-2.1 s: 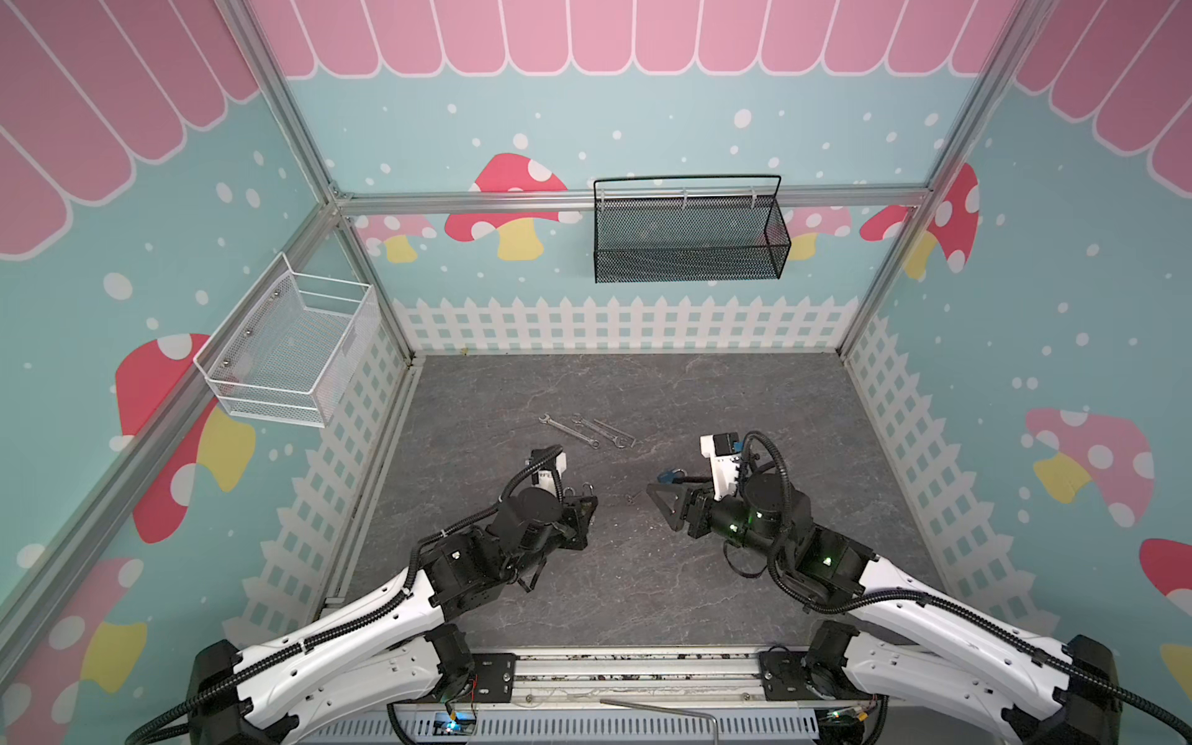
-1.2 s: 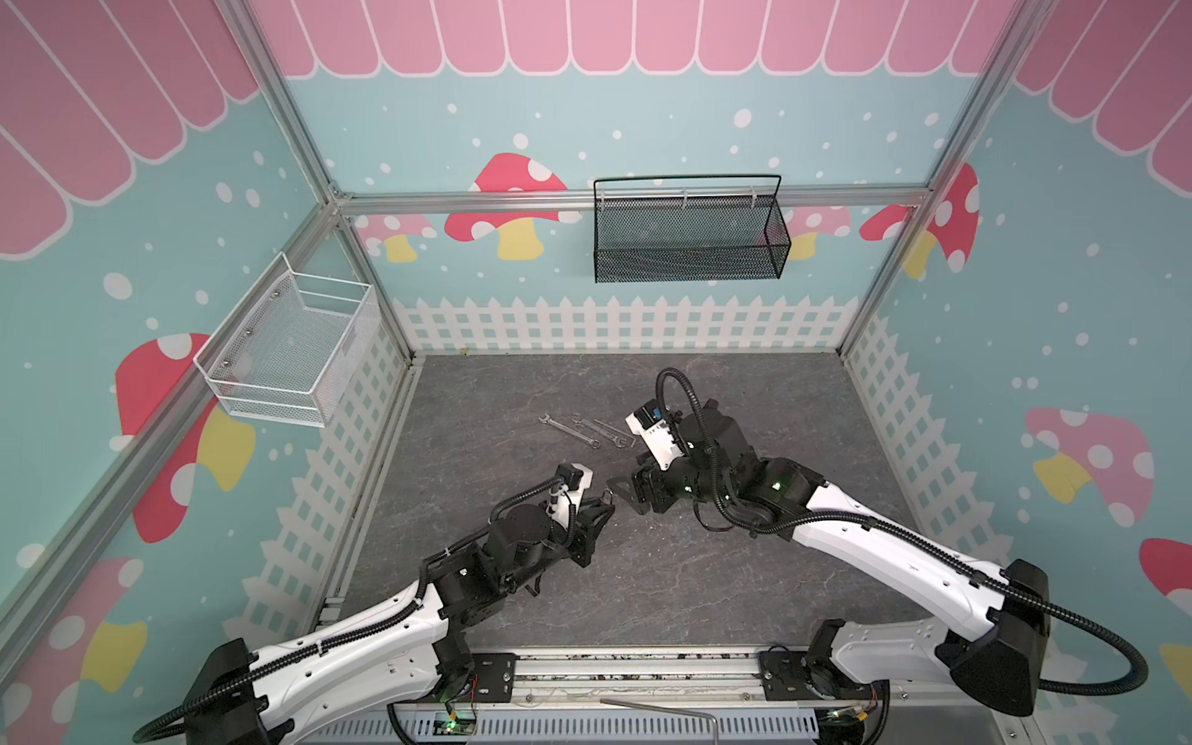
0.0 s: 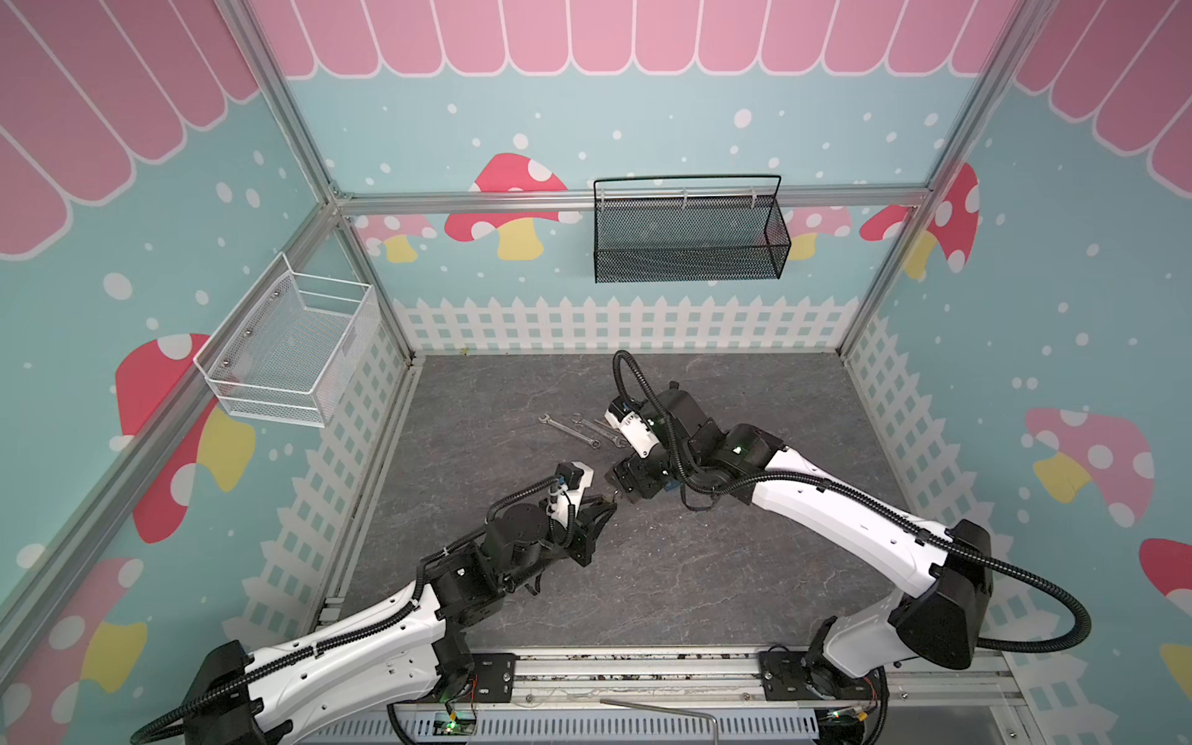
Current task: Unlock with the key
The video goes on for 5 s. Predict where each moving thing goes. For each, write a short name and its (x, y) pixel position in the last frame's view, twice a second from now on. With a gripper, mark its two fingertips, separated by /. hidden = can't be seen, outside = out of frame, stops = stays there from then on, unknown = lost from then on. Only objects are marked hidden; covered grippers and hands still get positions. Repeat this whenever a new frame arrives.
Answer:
robot's left gripper: (606, 500)/(613, 505) (601, 496)/(607, 500) (606, 499)/(613, 503) (605, 496)/(611, 500) (596, 500)/(603, 503) (589, 519)/(597, 520) (596, 525)/(603, 525) (591, 527)/(607, 526) (578, 503)/(597, 500) (555, 493)/(573, 488) (545, 496)/(562, 490)
robot's right gripper: (608, 475)/(641, 454) (622, 477)/(657, 456) (627, 474)/(661, 455) (621, 490)/(653, 469) (637, 485)/(671, 468) (658, 503)/(694, 496) (663, 502)/(699, 497) (663, 503)/(699, 498) (651, 495)/(682, 491) (626, 495)/(653, 487) (618, 499)/(637, 489)

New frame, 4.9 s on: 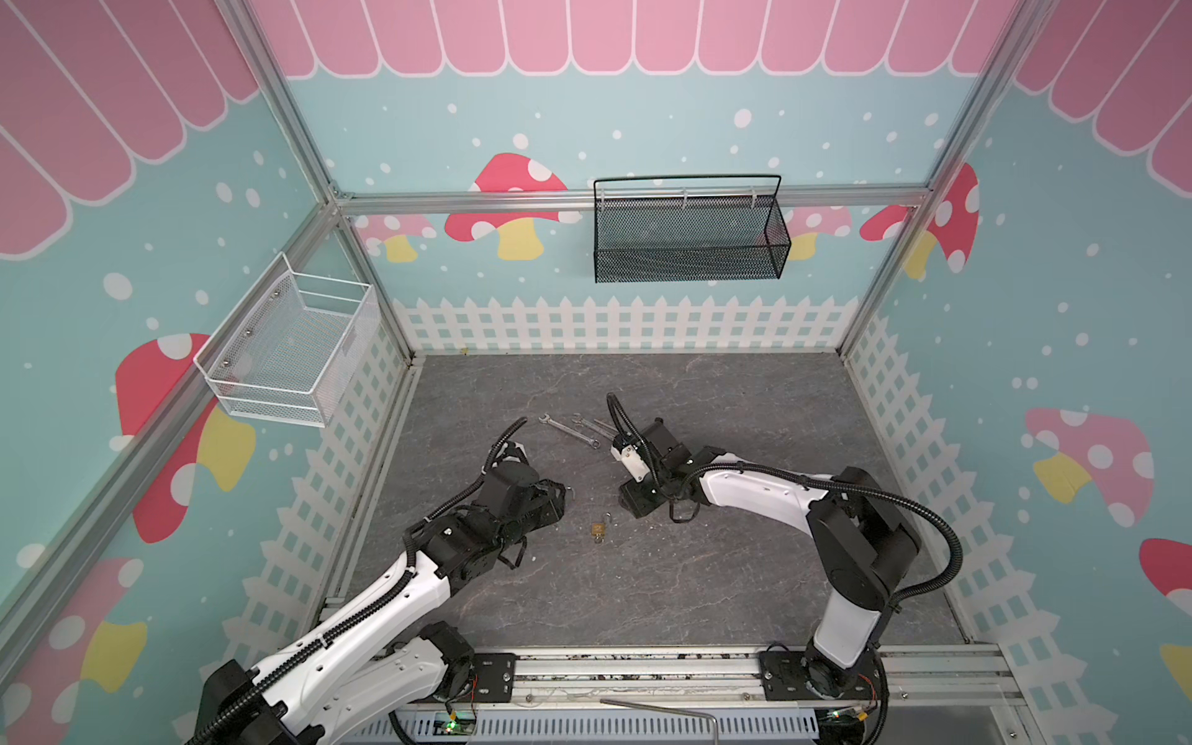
robot's left gripper: (545, 496)/(563, 489) (543, 501)/(560, 493) (545, 501)/(562, 493) (547, 499)/(564, 491) (546, 501)/(562, 492) (549, 503)/(564, 494) (556, 495)/(569, 485) (564, 467)/(579, 468) (607, 478)/(618, 489) (633, 467)/(640, 473) (636, 469)/(641, 474)
robot's right gripper: (621, 499)/(640, 490) (620, 498)/(633, 490) (622, 497)/(630, 492) (618, 497)/(626, 492) (617, 495)/(623, 491) (619, 493)/(619, 493) (613, 469)/(613, 469) (614, 466)/(614, 466) (623, 455)/(624, 455) stops

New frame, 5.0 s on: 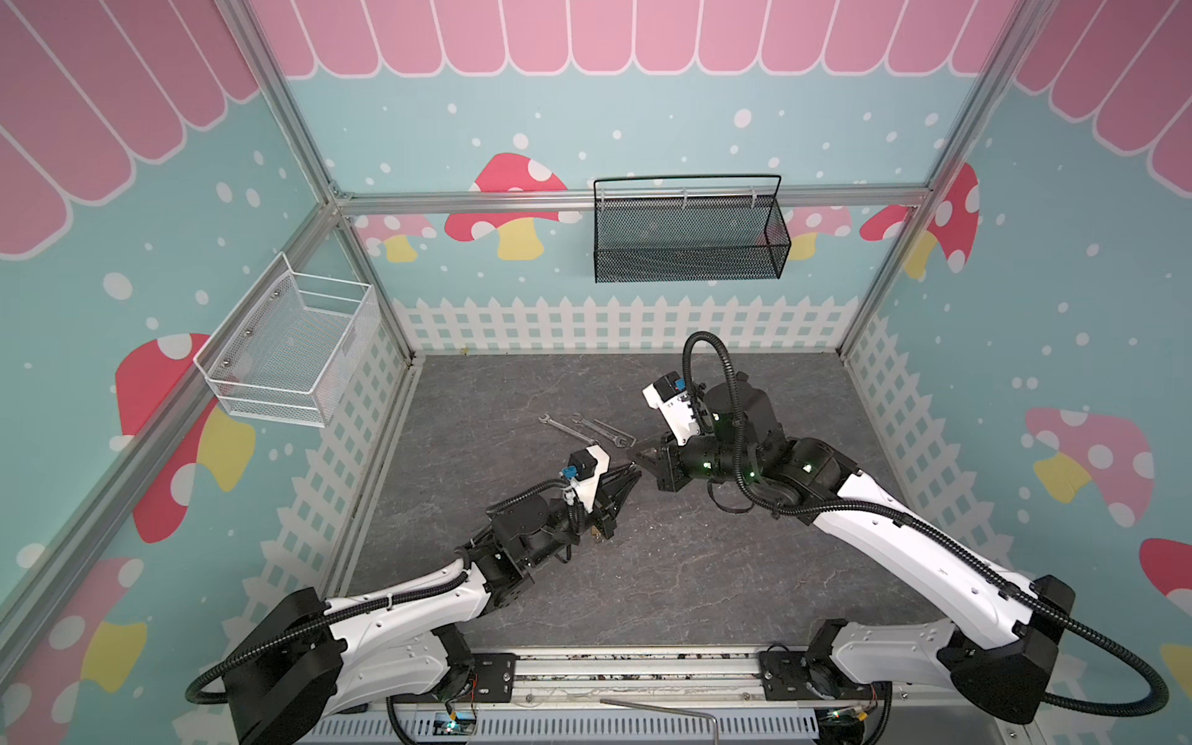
small silver key: hidden hidden hidden hidden (646, 467) (644, 469) (644, 469) (647, 458) (651, 440) (655, 425) (658, 413)
robot's left gripper: (636, 469)/(641, 474) (640, 471)/(640, 471) (649, 478)/(649, 478) (653, 486)/(653, 486) (652, 485)/(652, 485) (652, 484)/(652, 484) (652, 484)/(652, 484) (646, 472)/(657, 487) (623, 448)/(636, 453) (634, 436)/(645, 435) (649, 420)/(654, 420)
robot's right gripper: (631, 455)/(631, 455) (630, 453)/(630, 453) (637, 458)/(650, 450) (638, 477)/(645, 469) (645, 474)/(649, 470) (648, 473)/(648, 472) (648, 472)/(648, 472) (650, 459)/(650, 459) (656, 442)/(656, 442) (662, 421)/(662, 421) (662, 419)/(662, 419)

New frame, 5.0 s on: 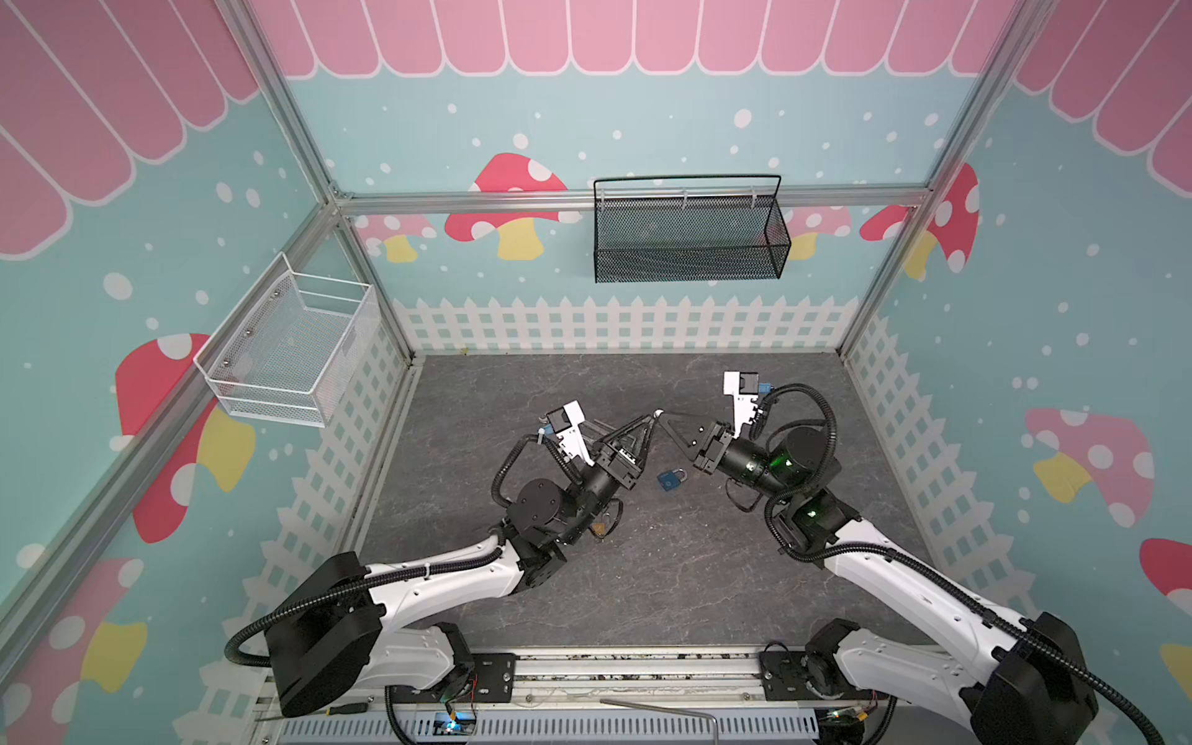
small silver key: (658, 413) (659, 413) (661, 413) (661, 415) (659, 417) (652, 419) (646, 429) (656, 453) (667, 473) stops
robot's left gripper: (649, 420)/(654, 420) (659, 423)/(660, 423) (658, 423)/(659, 422) (657, 423)/(657, 423) (654, 425)/(655, 425) (653, 428)/(653, 428) (631, 421)/(631, 421) (654, 462)/(654, 462) (665, 473)/(665, 473) stops
robot's right gripper: (662, 419)/(662, 419) (665, 417)/(665, 417) (666, 418)/(666, 418) (666, 418)/(666, 418) (665, 420)/(665, 420) (664, 423)/(664, 423) (665, 424)/(672, 419) (668, 467)/(673, 459) (668, 485)/(669, 480) stops

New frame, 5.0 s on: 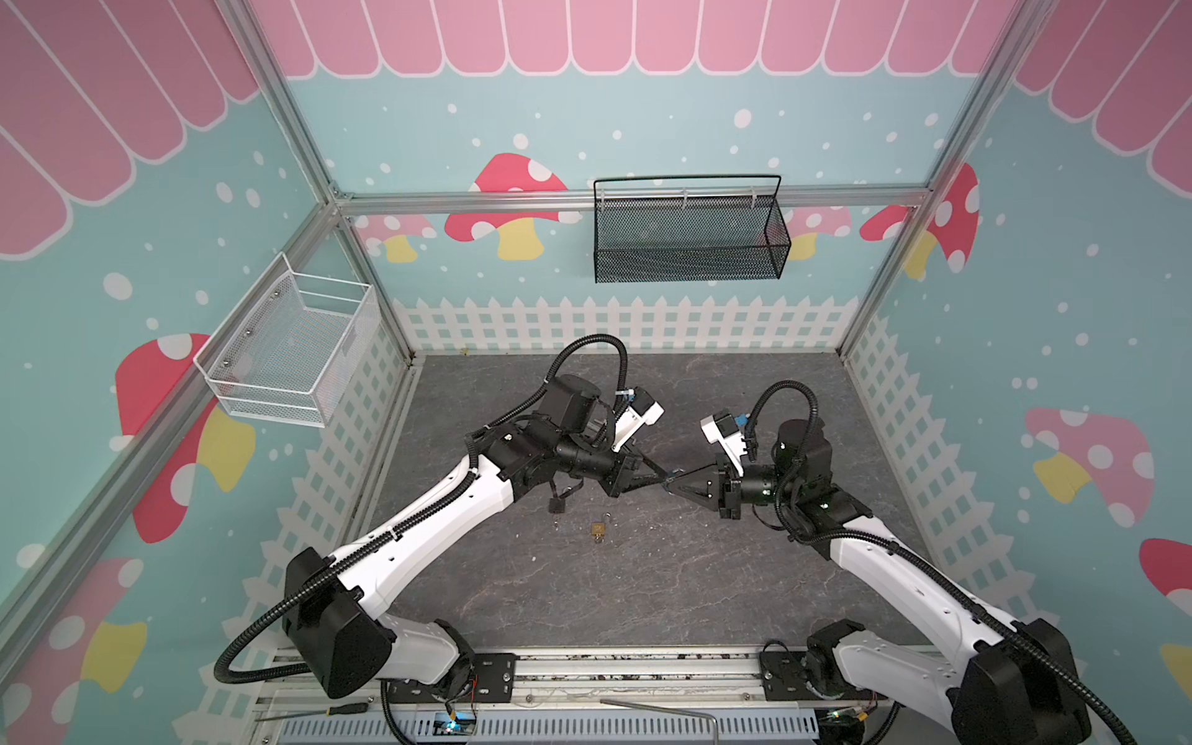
small silver key: (667, 479) (672, 475) (693, 482) (715, 516) (712, 519) (710, 521) (710, 521) (710, 521) (712, 516) (707, 513) (678, 523)
robot's left gripper: (664, 477)/(664, 477) (662, 468)/(668, 474) (642, 449)/(660, 459) (668, 466)/(689, 481) (668, 467)/(690, 483) (666, 476)/(687, 492) (667, 478)/(687, 489) (671, 480)/(682, 486) (663, 481)/(676, 485) (647, 478)/(661, 476) (644, 494)/(658, 488)
robot's right gripper: (670, 488)/(670, 487) (673, 484)/(673, 484) (699, 493)/(699, 493) (720, 522)/(720, 522) (717, 529)/(717, 529) (717, 530)/(717, 530) (717, 529)/(717, 529) (717, 529)/(717, 529) (719, 525)/(719, 525) (716, 519)/(716, 519) (676, 529)/(676, 529)

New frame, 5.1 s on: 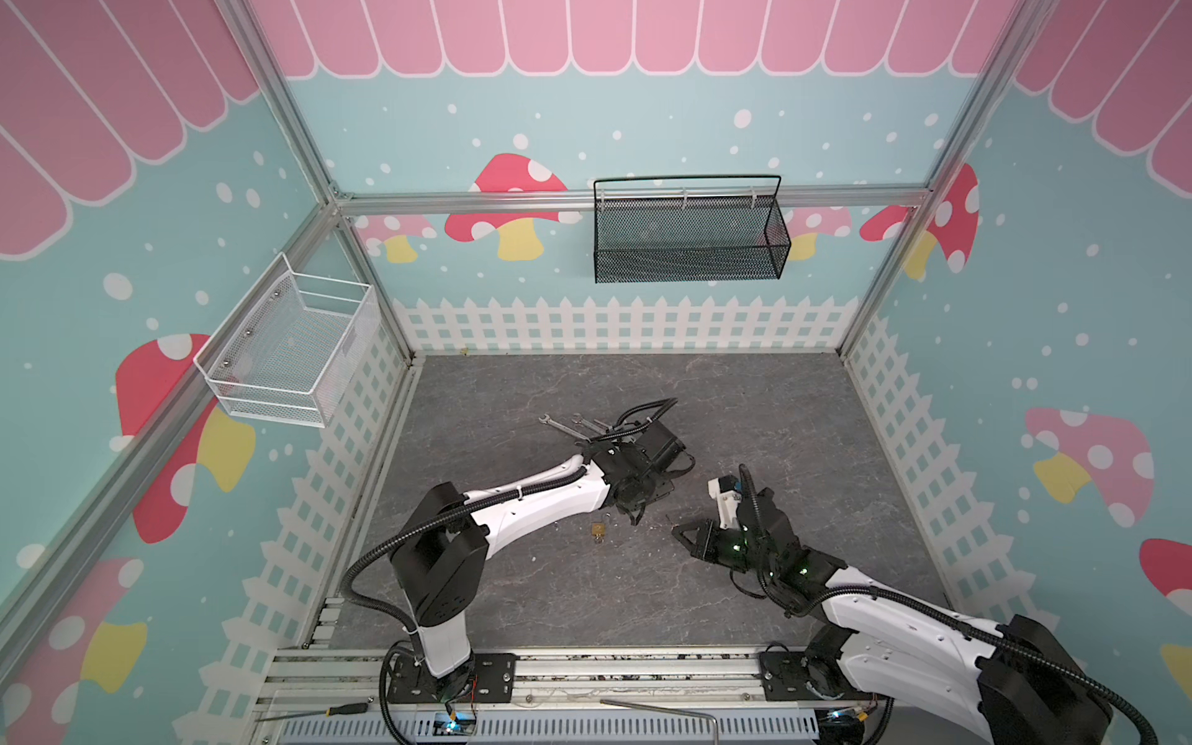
small silver key: (670, 525) (667, 507) (664, 503) (663, 503) (663, 503) (663, 501) stops
robot's right gripper: (674, 531)/(674, 531) (668, 512)/(668, 512) (665, 512)/(665, 512) (666, 511)/(666, 512) (666, 509)/(666, 509) (665, 509)/(665, 510) (665, 506)/(665, 506) (669, 501)/(670, 501) stops

